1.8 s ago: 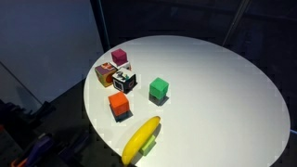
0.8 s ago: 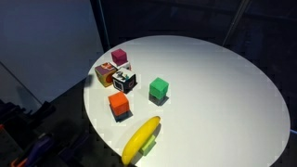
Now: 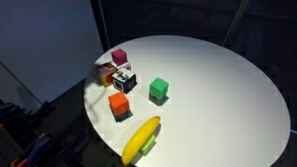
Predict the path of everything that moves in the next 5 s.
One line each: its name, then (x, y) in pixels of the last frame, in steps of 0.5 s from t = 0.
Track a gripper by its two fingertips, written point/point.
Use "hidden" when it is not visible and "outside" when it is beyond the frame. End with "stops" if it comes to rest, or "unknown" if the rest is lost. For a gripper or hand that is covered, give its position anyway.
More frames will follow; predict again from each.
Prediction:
gripper: outside outside (73, 10)/(61, 3) (74, 12)/(61, 4) (81, 23)/(69, 15) (96, 39)/(85, 30) (106, 49)/(95, 40) (113, 49)/(103, 41) (118, 48)/(108, 40) (123, 48)/(113, 41) (123, 53)/(114, 46)

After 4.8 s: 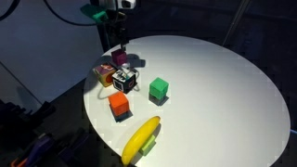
magenta cube: (119, 57) (119, 57) (119, 57) (120, 58) (121, 56) (121, 53) (127, 56) (134, 59) (141, 61) (147, 65) (153, 70)
gripper: (123, 51)/(114, 44) (124, 55)/(114, 48) (124, 57)/(115, 50) (123, 58)/(118, 54) (124, 55)/(118, 51) (125, 53)/(119, 49) (129, 57)/(123, 53) (137, 64)/(133, 58) (143, 64)/(141, 57) (148, 70)/(149, 62) (155, 74)/(156, 66)

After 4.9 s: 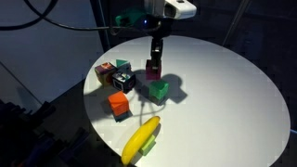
magenta cube: (153, 70) (156, 72) (159, 75) (159, 77) stops
gripper: (154, 73)/(155, 66) (159, 75)/(159, 67) (160, 78)/(161, 71) (160, 80)/(161, 73) (160, 81)/(161, 70) (159, 78)/(159, 65) (157, 62)/(157, 50) (148, 42)/(143, 32) (130, 41)/(119, 34) (121, 52)/(109, 45) (118, 62)/(106, 55)

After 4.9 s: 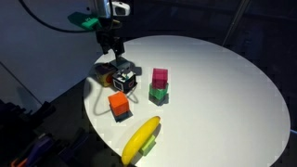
gripper: (118, 61)/(107, 54) (114, 63)/(104, 56) (111, 63)/(103, 55) (114, 64)/(107, 56) (120, 61)/(112, 54) (122, 60)/(114, 53) (122, 61)/(114, 54) (122, 64)/(115, 56) (124, 65)/(116, 58) (124, 67)/(117, 61) (122, 66)/(119, 63)

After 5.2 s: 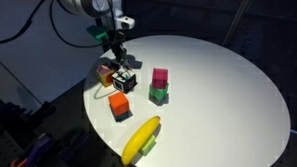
white picture cube with teal triangle: (121, 67) (119, 60) (117, 54) (113, 51) (108, 53) (106, 58) (105, 60) stops
gripper: (122, 64)/(119, 62) (119, 57)/(117, 56) (117, 51)/(115, 50) (113, 48)/(112, 47) (108, 50)/(106, 49) (105, 54)/(103, 53) (104, 56)/(102, 54) (105, 58)/(101, 55) (106, 59)/(98, 53) (106, 59)/(97, 52) (105, 54)/(96, 48)

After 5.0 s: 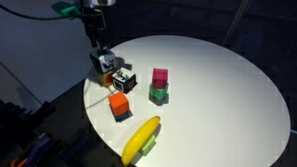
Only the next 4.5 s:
gripper: (105, 54)/(96, 48) (106, 49)/(97, 42) (113, 54)/(105, 46) (121, 59)/(111, 51) (127, 66)/(116, 58) (130, 69)/(119, 61) (131, 73)/(120, 64) (132, 74)/(121, 65) stops

